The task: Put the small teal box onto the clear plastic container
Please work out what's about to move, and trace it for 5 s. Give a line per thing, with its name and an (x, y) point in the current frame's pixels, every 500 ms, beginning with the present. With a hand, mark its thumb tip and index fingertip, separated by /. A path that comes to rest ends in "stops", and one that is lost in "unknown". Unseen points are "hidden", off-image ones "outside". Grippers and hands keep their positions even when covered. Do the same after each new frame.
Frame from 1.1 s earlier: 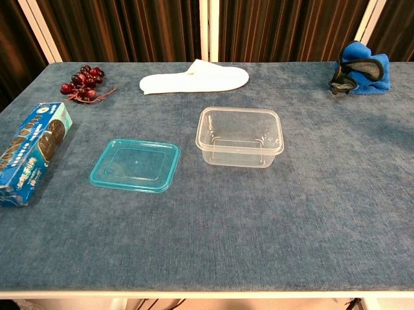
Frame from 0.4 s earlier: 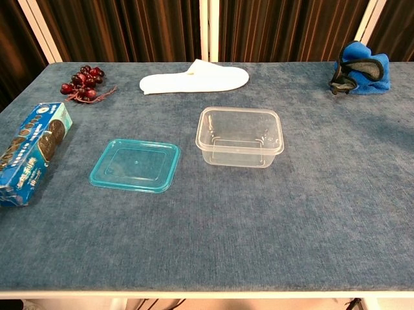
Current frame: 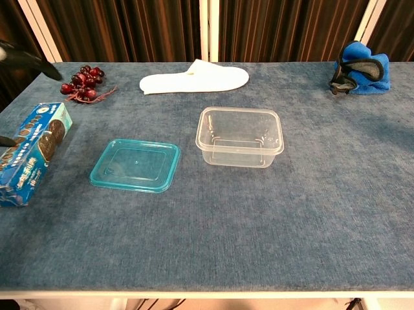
teal plastic lid: (135, 165) (135, 165) (135, 165) (136, 164) (147, 143) (177, 117) (243, 127) (253, 125) (244, 126) (243, 128) (241, 128)
white robot hand with black fingers: (15, 144)/(61, 79) (83, 181)/(131, 122) (109, 193)/(153, 138) (113, 192)/(154, 139) (126, 171)/(164, 118) (155, 147)/(192, 92) (223, 155)/(255, 102) (238, 153)/(261, 101) (232, 153)/(255, 102) stops

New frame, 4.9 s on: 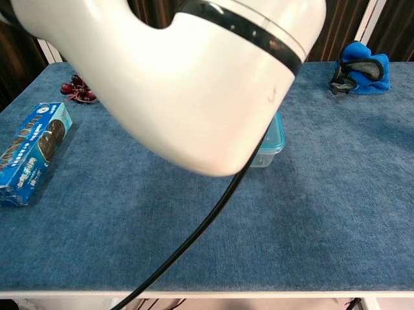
white robot hand with black fingers: (234, 154)/(254, 105) (233, 152)/(252, 104) (240, 151)/(257, 103) (245, 149)/(258, 102) (216, 145)/(241, 109) (204, 150)/(226, 115) (204, 147)/(232, 111) (194, 167)/(226, 129) (188, 179)/(221, 141) (188, 128)/(214, 81) outside

